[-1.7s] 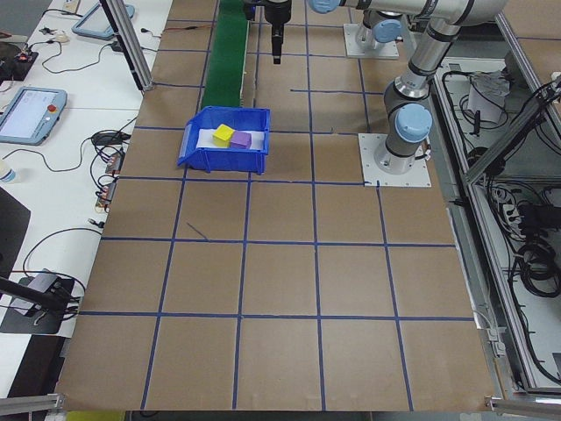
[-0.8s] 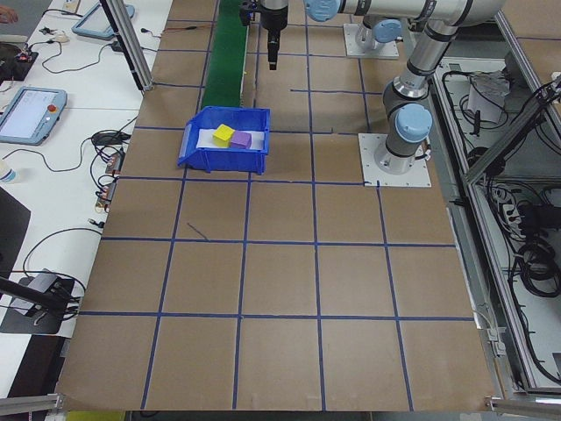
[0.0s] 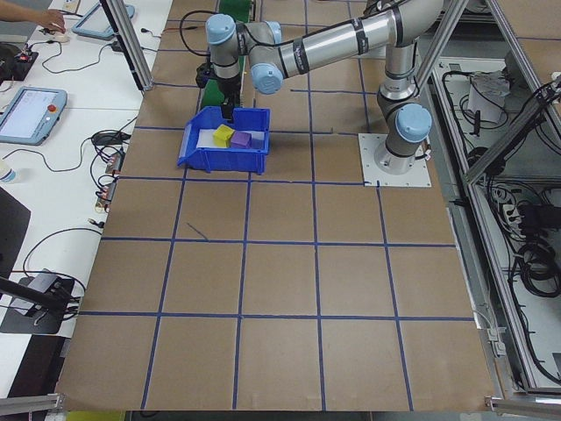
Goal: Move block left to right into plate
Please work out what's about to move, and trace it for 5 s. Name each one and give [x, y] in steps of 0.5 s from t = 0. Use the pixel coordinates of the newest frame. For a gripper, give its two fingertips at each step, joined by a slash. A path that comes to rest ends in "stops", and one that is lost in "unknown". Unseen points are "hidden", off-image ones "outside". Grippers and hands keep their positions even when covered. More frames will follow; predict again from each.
purple block: [240, 140] [240, 140] [240, 140] [240, 137] [239, 130] [237, 118] [233, 89] [229, 88] [224, 91] [222, 90] [223, 85]
robot's left gripper: [231, 121]/[237, 103] [233, 134]/[238, 117] [239, 143]/[243, 125] [241, 146]/[243, 139] [240, 142]/[240, 139] [240, 117]/[241, 114] [234, 85]/[234, 82] [225, 83]/[225, 80] [223, 92]/[225, 78] [224, 93]/[226, 77] [225, 84]/[229, 67]

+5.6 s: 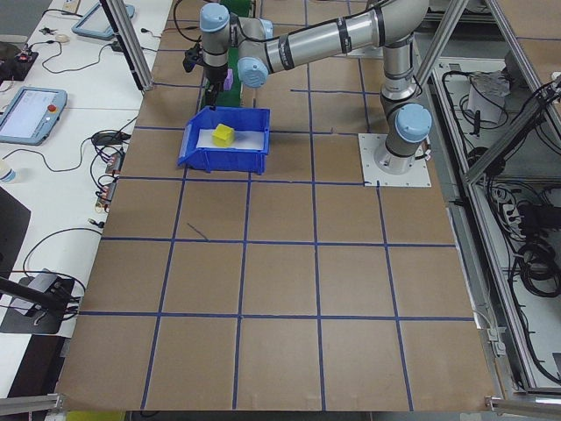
purple block: [224, 80] [225, 75] [226, 70] [226, 64] [226, 60] hidden hidden hidden hidden hidden hidden
yellow block: [223, 135] [223, 135] [223, 135] [223, 136] [223, 135] [222, 120] [221, 104] [221, 90] [222, 77] [223, 73] [226, 81]
robot's left gripper: [213, 108]/[220, 91] [212, 129]/[221, 112] [217, 140]/[225, 122] [221, 143]/[227, 126] [224, 141]/[226, 137] [220, 137]/[222, 132] [224, 109]/[224, 105] [225, 77]/[226, 73] [223, 70]/[224, 66] [228, 74]/[230, 68] [226, 86]/[230, 73]
robot's right gripper: outside outside [263, 1]/outside [254, 4]/outside [229, 15]/[233, 4] [223, 16]/[225, 6] [225, 16]/[228, 10] [233, 12]/[235, 8] stops

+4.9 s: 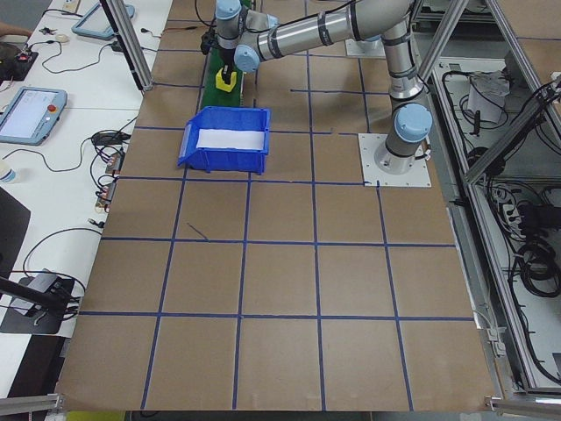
yellow block: [226, 81] [226, 82] [225, 83] [226, 76] [226, 70] [227, 64] [228, 59] [228, 55] [229, 50] [230, 46] [230, 41]
robot's left gripper: [228, 83]/[230, 75] [225, 89]/[229, 72] [218, 83]/[224, 67] [233, 78]/[237, 60] [262, 69]/[265, 50] [267, 66]/[270, 48] stops
robot's right gripper: [232, 10]/[236, 6] [229, 16]/[235, 12] [227, 22]/[234, 18] [228, 25]/[233, 22] [231, 23]/[233, 20] outside outside outside outside outside outside

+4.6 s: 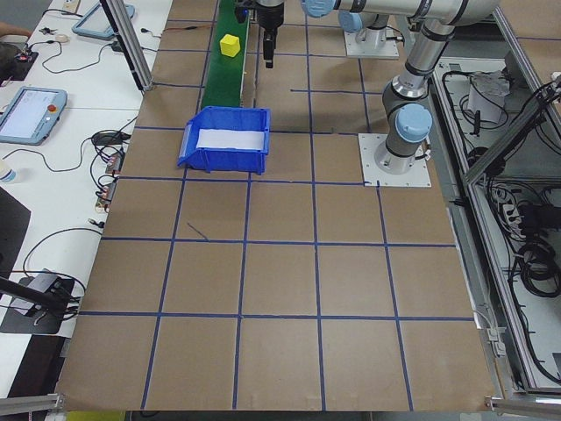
yellow block: [230, 45] [231, 40] [231, 35] [231, 31] [231, 29] hidden hidden hidden hidden hidden hidden
robot's right gripper: outside outside [225, 9]/[234, 8] [221, 19]/[232, 18] [226, 29]/[236, 28] [227, 27]/[232, 25] [241, 5]/[243, 0] outside outside outside outside

